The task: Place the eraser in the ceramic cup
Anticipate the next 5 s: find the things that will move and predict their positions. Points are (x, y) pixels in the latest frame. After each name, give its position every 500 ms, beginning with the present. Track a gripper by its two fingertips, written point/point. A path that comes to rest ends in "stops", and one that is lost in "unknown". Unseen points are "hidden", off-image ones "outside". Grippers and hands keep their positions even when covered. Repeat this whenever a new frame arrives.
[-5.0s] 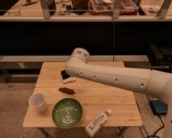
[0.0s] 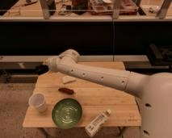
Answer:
black eraser: (42, 69) (41, 72) (40, 75) (39, 78) (37, 81) (36, 83) (35, 86) (33, 89) (32, 92) (31, 95) (29, 98)
robot's right gripper: (48, 67)/(45, 62) (42, 65)/(42, 64) (41, 68)/(40, 67) (42, 72)/(37, 67) (41, 74)/(40, 73) (39, 83)/(38, 82) (40, 89)/(34, 84) (40, 91)/(32, 85) (41, 93)/(32, 87) (37, 95)/(29, 88) (35, 98)/(26, 91)

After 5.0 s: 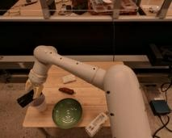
black eraser: (29, 98) (30, 98) (30, 99) (31, 100) (31, 101) (32, 101) (32, 102) (32, 103) (33, 103) (33, 104) (34, 105)
robot's right gripper: (35, 98)/(26, 91) (35, 100)/(26, 93) (34, 102)/(26, 95) (33, 102)/(25, 95) (32, 101)/(28, 98) (34, 96)/(33, 96) (37, 98)/(31, 92) (37, 104)/(29, 96) (38, 104)/(30, 97) stops

